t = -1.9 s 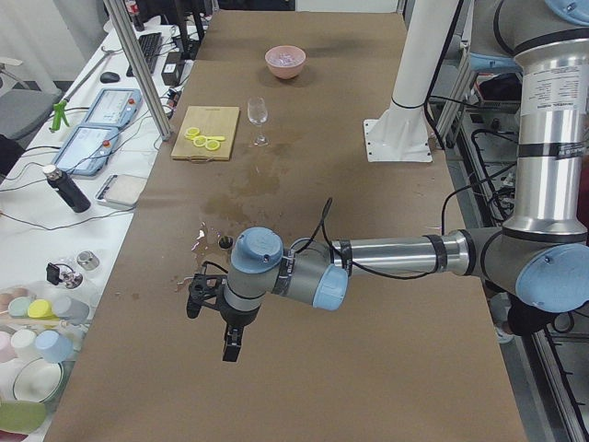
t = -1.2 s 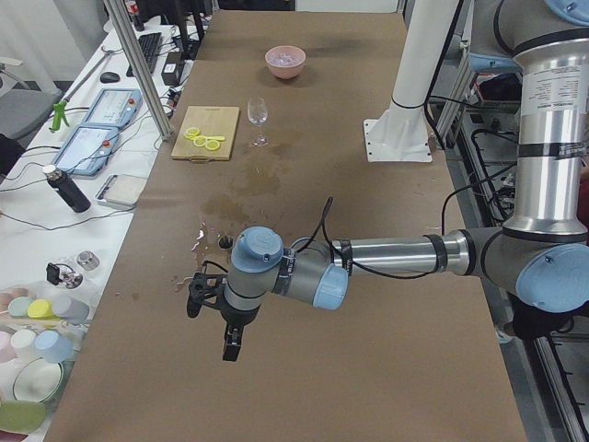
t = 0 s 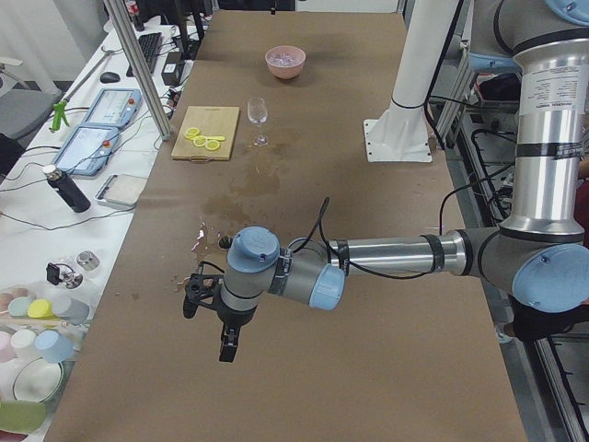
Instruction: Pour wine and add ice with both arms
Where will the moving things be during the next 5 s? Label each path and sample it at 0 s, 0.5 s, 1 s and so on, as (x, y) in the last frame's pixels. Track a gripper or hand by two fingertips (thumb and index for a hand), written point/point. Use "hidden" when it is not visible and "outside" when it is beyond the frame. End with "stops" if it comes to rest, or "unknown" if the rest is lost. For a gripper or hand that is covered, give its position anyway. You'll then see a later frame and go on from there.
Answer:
hand on the right: outside outside outside outside (562, 294)/(557, 308) (555, 293)/(550, 304) (548, 291)/(542, 301) (543, 290)/(537, 298) (543, 290)/(537, 298) (542, 290)/(537, 298) (547, 295)/(543, 303)
robot's left gripper: (224, 356)/(229, 320) (214, 327)/(223, 292) (216, 294)/(227, 261) (216, 292)/(227, 260) (227, 283)/(237, 253) (235, 272)/(246, 245) (238, 266)/(249, 241) (236, 264)/(246, 240) (235, 265)/(244, 242) (234, 263)/(244, 240) (231, 263)/(240, 240)
robot's right gripper: (274, 16)/(276, 8) (273, 32)/(276, 23) (278, 46)/(281, 37) (282, 55)/(285, 45) (287, 62)/(289, 52) (288, 67)/(290, 57) (288, 69)/(290, 59) (285, 69)/(287, 60) (284, 66)/(285, 62) (282, 65)/(284, 60) (280, 61)/(282, 57)

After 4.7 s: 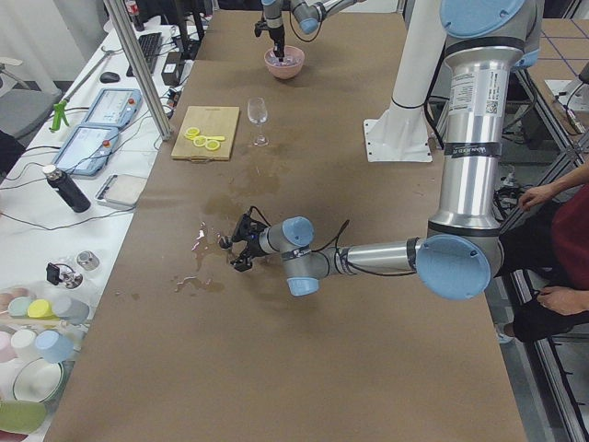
clear ice cube: (281, 62) (281, 62) (281, 62) (281, 62) (281, 62) (281, 62) (280, 61) (278, 58) (276, 55) (279, 50) (276, 44)
hand on the left: (524, 210)/(518, 205) (522, 216)/(516, 215) (520, 223)/(514, 224) (518, 229)/(512, 233) (521, 242)/(514, 247) (525, 256)/(516, 260) (528, 251)/(519, 255) (531, 224)/(523, 227) (535, 196)/(526, 198) (521, 208)/(515, 206) (523, 207)/(516, 206)
hand on the right: (542, 290)/(537, 298) (551, 298)/(548, 306) (561, 306)/(559, 315) (570, 315)/(571, 323) outside outside outside outside (535, 277)/(528, 285) (552, 301)/(550, 310) (550, 300)/(552, 308)
robot's left gripper: (233, 263)/(242, 240) (230, 265)/(240, 242) (230, 267)/(240, 244) (228, 261)/(237, 238) (227, 265)/(236, 242) (226, 264)/(235, 242) (226, 262)/(234, 244) (225, 260)/(231, 246) stops
robot's right gripper: (281, 63)/(283, 59) (280, 60)/(281, 56) (281, 63)/(283, 57) (281, 65)/(283, 57) (281, 65)/(283, 58) (281, 66)/(283, 60) (281, 63)/(282, 60) (278, 61)/(279, 58) (276, 58)/(278, 55) (280, 51)/(282, 48) (278, 47)/(279, 44)

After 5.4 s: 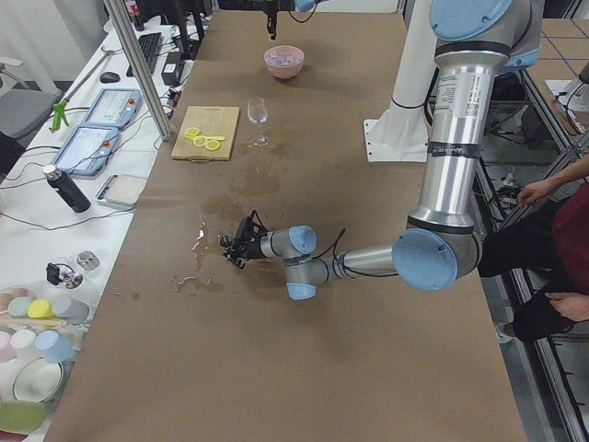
steel jigger: (226, 248) (226, 247) (222, 236) (217, 219) (210, 183) (208, 153) (222, 135) (235, 120) (245, 113) (254, 113) (254, 111)
clear ice cube: (271, 40) (269, 36) (268, 35) (267, 33) (264, 27) (263, 21) (264, 19) (266, 16) stops
hand on the left: (527, 203)/(519, 205) (526, 206)/(510, 208) (527, 203)/(515, 205) (528, 204)/(519, 206) (525, 219)/(515, 223) (522, 226)/(513, 230) (522, 213)/(514, 215) (523, 206)/(515, 207) stops
hand on the right: (546, 295)/(550, 303) (546, 293)/(543, 300) (558, 307)/(553, 312) (569, 318)/(564, 323) (571, 317)/(570, 323) (568, 314)/(568, 322) (554, 307)/(544, 316) (546, 303)/(532, 311) (547, 302)/(540, 308) (543, 296)/(542, 305) (542, 297)/(541, 305)
robot's left gripper: (225, 255)/(228, 248) (225, 254)/(227, 249) (224, 250)/(226, 244) (215, 225)/(218, 219) (205, 188)/(208, 183) (209, 159)/(211, 154) (226, 141)/(229, 137) (233, 130)/(236, 125) (243, 119)/(246, 116) (251, 118)/(254, 117) (250, 114)/(253, 113)
robot's right gripper: (274, 41)/(274, 39) (271, 39)/(272, 36) (270, 37)/(271, 34) (270, 36)/(270, 33) (267, 29)/(268, 26) (264, 24)/(265, 21) (264, 22)/(264, 19) (269, 18)/(270, 16) stops

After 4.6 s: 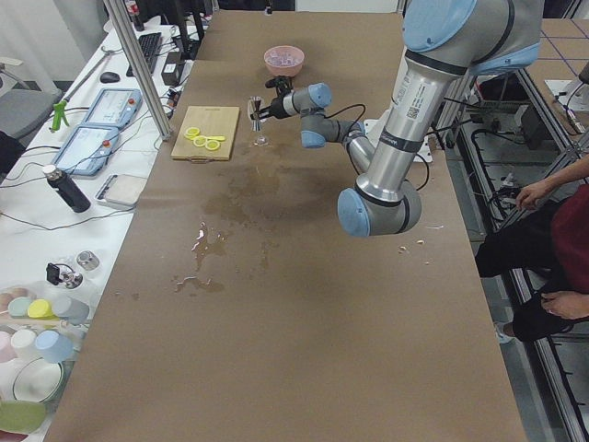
steel jigger: (256, 113) (253, 110) (250, 108) (247, 106) (247, 105) (246, 105) (247, 104) (248, 104) (249, 104) (249, 101) (249, 98)
hand on the left: (525, 206)/(517, 209) (522, 206)/(514, 208) (520, 205)/(512, 208) (521, 205)/(514, 207) (522, 205)/(515, 208) (524, 206)/(516, 209) (523, 204)/(516, 206) (530, 194)/(523, 197) (539, 172)/(531, 177) (507, 157)/(500, 161) (476, 142)/(469, 145)
hand on the right: (542, 296)/(542, 305) (542, 298)/(540, 305) (543, 299)/(540, 305) (544, 298)/(541, 304) (543, 298)/(540, 304) (542, 298)/(539, 304) (541, 296)/(539, 302) (530, 281)/(530, 289) (506, 251)/(511, 264) outside outside
robot's left gripper: (251, 118)/(254, 116) (249, 114)/(253, 113) (246, 111)/(249, 111) (243, 110)/(246, 111) (241, 110)/(245, 112) (241, 109)/(244, 111) (241, 107)/(244, 110) (244, 108)/(247, 111) (244, 108)/(247, 111) (243, 107)/(247, 110) (243, 101)/(246, 105)

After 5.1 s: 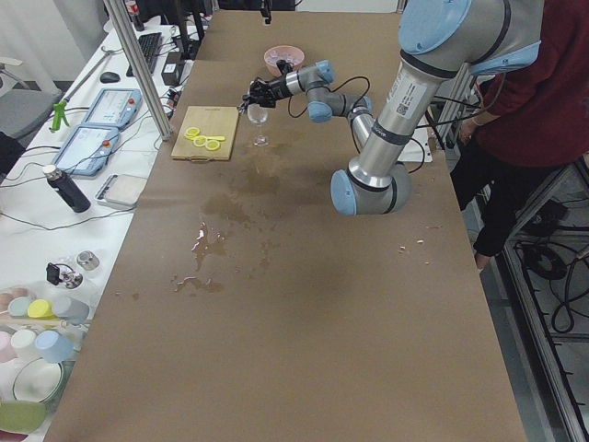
steel jigger: (248, 98) (239, 94) (234, 96) (236, 98) (243, 100) (243, 100) (239, 100) (235, 101) (231, 128) (224, 151) (220, 176)
clear ice cube: (267, 24) (264, 25) (263, 27) (262, 28) (260, 29) (259, 31) (258, 35) (257, 38) (253, 46) (249, 59) (249, 72)
hand on the left: (467, 138)/(461, 141) (457, 133)/(450, 137) outside outside outside outside outside outside outside outside outside
hand on the right: outside outside (497, 114)/(502, 121) (489, 116)/(494, 123) (473, 121)/(479, 128) (466, 121)/(471, 129) (465, 118)/(469, 127) (464, 115)/(468, 123) (470, 102)/(473, 110) (478, 94)/(481, 105) outside
robot's left gripper: (242, 100)/(245, 103) (231, 97)/(234, 101) (225, 98)/(228, 102) (227, 103)/(230, 108) (236, 103)/(239, 108) (239, 103)/(241, 108) (239, 95)/(242, 99) (231, 105)/(234, 108) (227, 134)/(231, 135) (218, 158)/(222, 156) (212, 186)/(215, 182)
robot's right gripper: (268, 26)/(269, 23) (266, 26)/(267, 24) (265, 28)/(266, 26) (264, 29)/(264, 26) (262, 30)/(263, 27) (260, 34)/(262, 31) (260, 38)/(262, 35) (259, 41)/(260, 38) (254, 48)/(255, 45) (249, 61)/(250, 58) (251, 76)/(252, 72)

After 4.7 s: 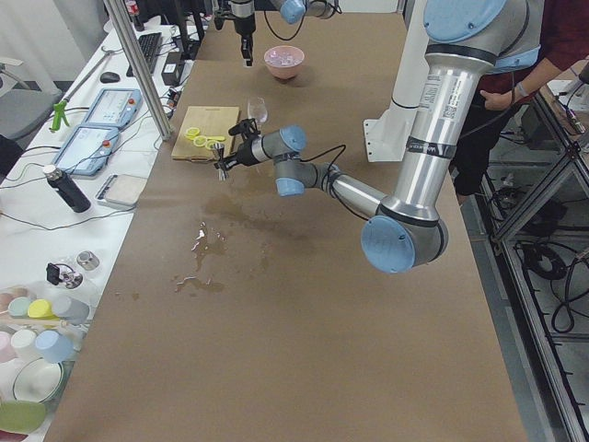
steel jigger: (220, 160) (220, 188) (221, 216) (223, 235) (225, 241) (225, 243) (227, 245) stops
clear ice cube: (248, 65) (250, 77) (252, 88) (253, 95) (254, 101) (257, 115) stops
hand on the right: (481, 92)/(485, 105) outside outside outside outside outside outside outside outside (442, 71)/(442, 81) outside
robot's left gripper: (215, 167)/(219, 165) (210, 200)/(213, 196) (216, 229)/(219, 224) (222, 244)/(224, 239) (226, 251)/(228, 245) (226, 252)/(229, 247) (226, 252)/(229, 247) (226, 253)/(229, 245) (225, 256)/(233, 239) (240, 267)/(250, 244) (239, 257)/(248, 232)
robot's right gripper: (249, 68)/(250, 65) (253, 82)/(253, 78) (255, 93)/(255, 89) (253, 98)/(253, 94) (253, 98)/(253, 94) (252, 98)/(252, 93) (251, 99)/(251, 87) (238, 78)/(239, 64) (248, 57)/(248, 46) (268, 41)/(266, 31) (276, 24)/(273, 15)

